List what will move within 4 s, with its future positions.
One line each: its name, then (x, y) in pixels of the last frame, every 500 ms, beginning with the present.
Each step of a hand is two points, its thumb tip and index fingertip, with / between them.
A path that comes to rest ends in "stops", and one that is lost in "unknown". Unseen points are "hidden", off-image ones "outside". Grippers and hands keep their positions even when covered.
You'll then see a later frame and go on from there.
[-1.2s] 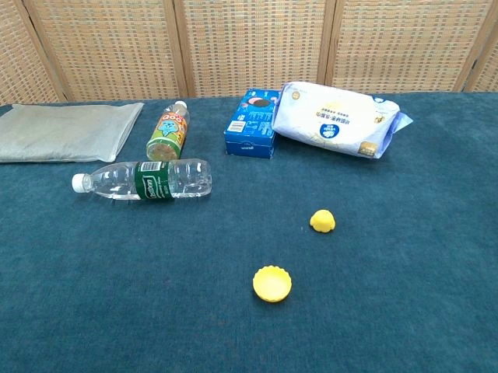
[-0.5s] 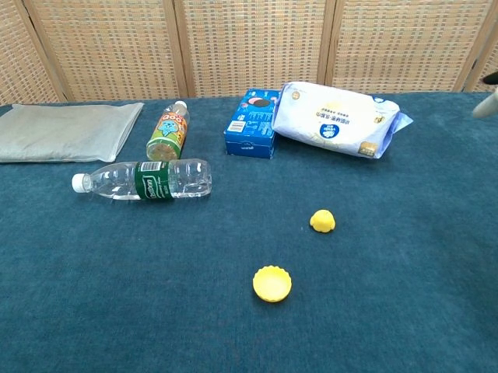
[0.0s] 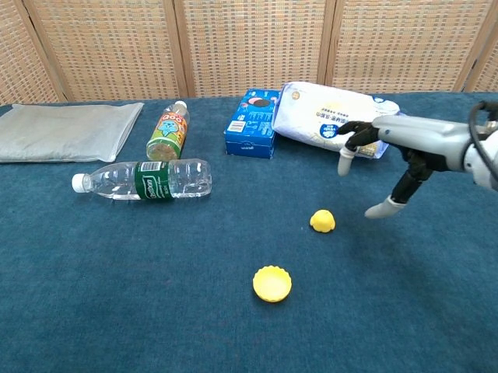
small yellow toy chick: (322, 221) (322, 221) (322, 221) (320, 221) (307, 223) (285, 238) (265, 271) (274, 280) (272, 283)
robot hand: (368, 214)/(342, 173) (333, 229)/(319, 202) (332, 230)/(320, 204) (327, 230)/(319, 210) (315, 233)/(305, 211) (295, 249)/(280, 225) (275, 284)/(259, 257) (286, 292)/(269, 263) (292, 283)/(248, 221)

